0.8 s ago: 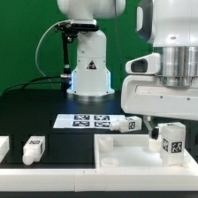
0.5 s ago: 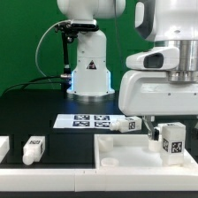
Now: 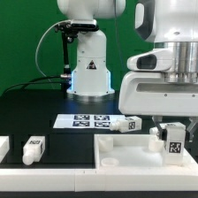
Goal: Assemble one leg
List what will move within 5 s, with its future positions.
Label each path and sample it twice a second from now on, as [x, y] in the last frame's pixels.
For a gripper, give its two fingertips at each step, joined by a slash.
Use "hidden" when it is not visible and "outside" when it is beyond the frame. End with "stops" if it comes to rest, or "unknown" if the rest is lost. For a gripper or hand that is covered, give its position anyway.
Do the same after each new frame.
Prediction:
white table leg with markers: [174, 146] [173, 146] [173, 146] [174, 146] [174, 146] [174, 147] [172, 146] [172, 147] [172, 147] [170, 146] [170, 146]
white square tabletop: [144, 154] [144, 154] [144, 154] [144, 154] [144, 154] [144, 154] [144, 154] [144, 154] [142, 154] [140, 153] [139, 153]
gripper: [167, 140]/[183, 141] [166, 139]/[181, 142] [169, 138]/[175, 142] [163, 136]/[193, 143] [159, 138]/[196, 141] [166, 140]/[188, 141] [166, 138]/[181, 142] [167, 138]/[175, 142] [172, 137]/[171, 142] [172, 135]/[169, 144] [181, 119]/[180, 128]

